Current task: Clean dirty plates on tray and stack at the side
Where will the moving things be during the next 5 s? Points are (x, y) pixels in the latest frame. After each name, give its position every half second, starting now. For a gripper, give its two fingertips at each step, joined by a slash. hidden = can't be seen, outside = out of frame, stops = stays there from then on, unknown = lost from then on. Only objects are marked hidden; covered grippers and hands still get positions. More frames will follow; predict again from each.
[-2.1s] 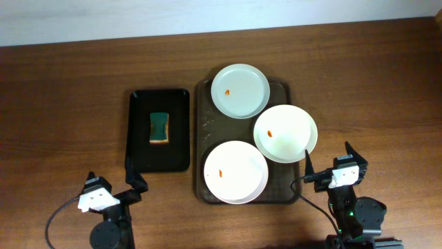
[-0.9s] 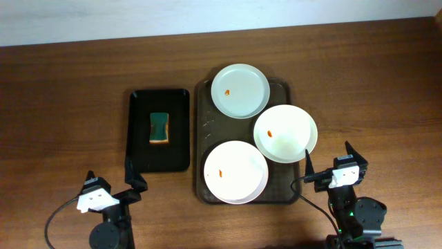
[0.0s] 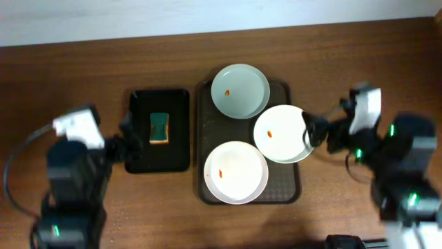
green and orange sponge: (159, 128) (159, 129) (159, 133) (160, 135) (160, 136) (159, 133) (156, 122) (185, 131) (214, 141) (232, 149) (218, 144)
pale pink plate: (235, 172) (235, 172) (235, 172) (235, 172) (235, 172) (235, 172) (235, 172) (238, 163) (241, 154) stops
cream plate: (285, 133) (285, 133) (285, 133) (285, 133) (285, 133) (285, 133) (285, 133) (289, 126) (293, 119) stops
robot's left gripper: (88, 124)/(129, 115) (132, 125)/(161, 118) (161, 130)/(161, 130) (153, 124)/(164, 123) (148, 121)/(167, 119) (161, 133)/(161, 133) (159, 113)/(159, 113) (160, 109)/(160, 109) (206, 111)/(206, 111) (243, 146)/(243, 146) (219, 137)/(219, 137)
robot's right gripper: (304, 110)/(339, 99) (284, 103)/(305, 103) (265, 115)/(287, 110) (265, 115)/(287, 109) (265, 115)/(287, 109) (267, 125)/(289, 121) (256, 164)/(268, 162) (266, 160)/(267, 160) (273, 152)/(273, 152) stops

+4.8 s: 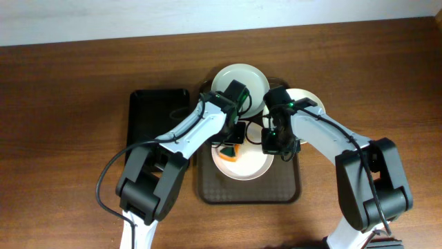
green and orange sponge: (229, 151) (203, 135) (148, 123) (153, 136) (153, 136) (153, 136) (153, 136) (153, 136) (153, 136) (153, 138) (153, 141)
pale pink plate: (242, 151) (241, 152) (239, 147) (223, 124) (190, 110) (156, 97) (193, 111) (321, 116) (371, 126) stops
robot's left gripper: (232, 144)/(232, 144) (194, 123)/(194, 123) (150, 125)/(155, 124) (96, 103)/(131, 94) (85, 102)/(122, 92) (85, 102)/(122, 92) (85, 102)/(122, 92) (86, 105)/(123, 94) (89, 104)/(125, 94) (137, 133)/(154, 132) (156, 142)/(156, 142)
robot's right gripper: (273, 152)/(273, 152) (272, 155)/(273, 155) (267, 155)/(268, 155) (252, 105)/(252, 105) (180, 93)/(180, 93) (179, 81)/(179, 81) (213, 93)/(213, 93) (382, 105)/(382, 105) (383, 115)/(392, 130) (276, 115)/(292, 114) (292, 106)/(309, 106)

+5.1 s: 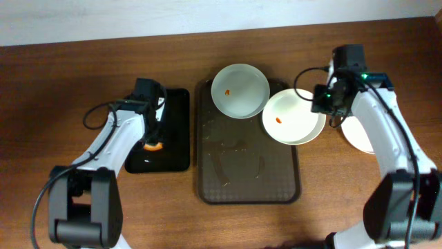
green and orange sponge: (153, 141) (145, 136) (145, 136) (145, 136) (145, 136) (145, 136) (150, 133) (156, 140) (167, 132) (230, 140) (240, 143)
cream plate: (294, 116) (308, 118) (310, 119) (293, 126) (253, 147) (250, 148) stops
robot's left gripper: (155, 138)/(155, 138) (146, 129)/(146, 129) (146, 129)/(146, 129) (146, 129)/(146, 129) (146, 129)/(146, 129) (146, 129)/(146, 129) (146, 129)/(146, 129) (159, 138)/(159, 138) (158, 129)/(158, 129) (246, 132)/(246, 132) (241, 141)/(241, 141)
robot's right gripper: (314, 105)/(330, 108) (318, 119)/(330, 122) (328, 123)/(339, 126) (324, 127)/(324, 127) (274, 139)/(286, 137) (276, 152)/(285, 153) (277, 147)/(278, 147) (277, 144)/(277, 144) (277, 145)/(277, 145) stops

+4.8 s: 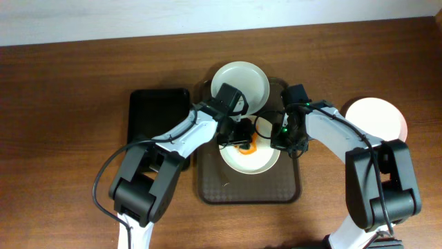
green and orange sponge: (247, 144) (230, 142) (170, 124) (151, 122) (159, 129) (159, 129) hidden (159, 129) stops
cream plate: (249, 145) (249, 145) (250, 145) (241, 129) (213, 111) (153, 112) (168, 97) (250, 88) (347, 106) (379, 125) (381, 125)
pale blue plate: (240, 88) (240, 88) (240, 88) (240, 88) (240, 88) (240, 88) (240, 88) (240, 88) (240, 88) (241, 88) (244, 104)
robot's left gripper: (251, 141)/(251, 141) (227, 137)/(227, 137) (179, 102)/(179, 102) (143, 124)/(168, 120) (91, 101)/(127, 90) (68, 105)/(110, 94) (68, 105)/(110, 94) (67, 102)/(109, 91) (66, 100)/(109, 89) (69, 100)/(111, 89) (73, 102)/(114, 92)
robot's right gripper: (279, 148)/(279, 148) (278, 148)/(279, 148) (280, 149)/(280, 149) (279, 147)/(279, 147) (227, 97)/(227, 97) (175, 89)/(176, 88) (182, 81)/(182, 81) (256, 76)/(256, 76) (395, 147)/(395, 147) (304, 94)/(318, 99) (267, 101)/(270, 101)

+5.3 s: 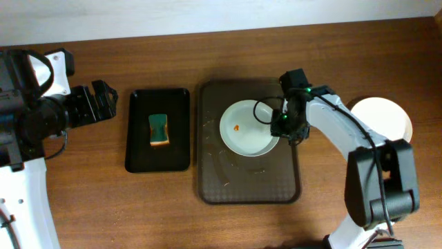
green and orange sponge: (159, 129) (159, 129) (160, 133) (161, 138) (164, 141) (166, 145) (202, 138) (245, 127) (214, 121) (165, 109) (164, 127)
pale blue plate: (249, 128) (249, 129) (249, 127) (250, 124) (250, 124) (250, 124) (250, 125) (249, 125) (246, 126) (247, 129) (235, 126)
robot's left gripper: (74, 105)/(115, 94) (88, 104)/(128, 96) (145, 129)/(171, 127) (155, 140)/(174, 139) (166, 136)/(166, 136) (167, 137)/(174, 137) (194, 89)/(194, 89) (252, 124)/(252, 124) (218, 117)/(218, 117) (163, 104)/(163, 104) (104, 100)/(142, 94)
robot's right gripper: (273, 133)/(285, 136) (273, 124)/(278, 123) (279, 127)/(279, 127) (279, 126)/(279, 126) (279, 126)/(279, 126) (279, 126)/(279, 126) (278, 126)/(278, 126) (277, 126)/(278, 126) (273, 129)/(273, 129) (275, 131)/(275, 131) (277, 127)/(277, 127)

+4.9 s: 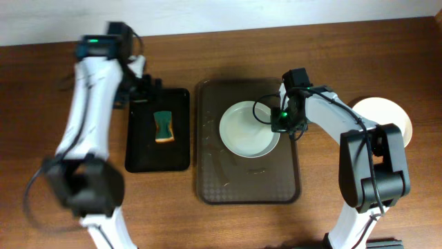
pale blue plate: (249, 129) (178, 111) (162, 102) (160, 98) (179, 109) (315, 90) (372, 117) (380, 125) stops
robot's left gripper: (129, 108)/(163, 104) (70, 109)/(111, 97) stops
robot's right gripper: (277, 128)/(278, 128) (206, 97)/(207, 97) (179, 83)/(179, 83) (176, 84)/(176, 84) (204, 92)/(204, 92) (331, 92)/(331, 92) (399, 140)/(405, 151) (279, 101)/(307, 95) (318, 130)/(363, 117) (304, 147)/(342, 140) (301, 152)/(338, 144)

